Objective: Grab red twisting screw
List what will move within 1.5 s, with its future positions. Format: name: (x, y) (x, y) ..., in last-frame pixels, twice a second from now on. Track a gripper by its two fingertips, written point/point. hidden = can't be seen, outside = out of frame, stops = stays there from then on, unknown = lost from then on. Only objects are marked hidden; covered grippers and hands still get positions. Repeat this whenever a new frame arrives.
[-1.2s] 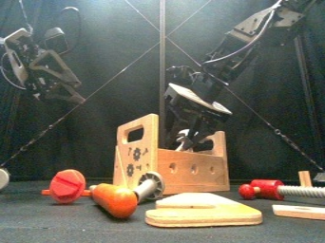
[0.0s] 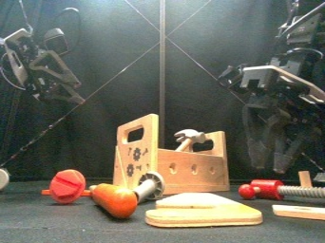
robot's right gripper: (253, 145)/(279, 154) (263, 162)/(289, 166) (265, 169)/(291, 171) (261, 172)/(287, 173)

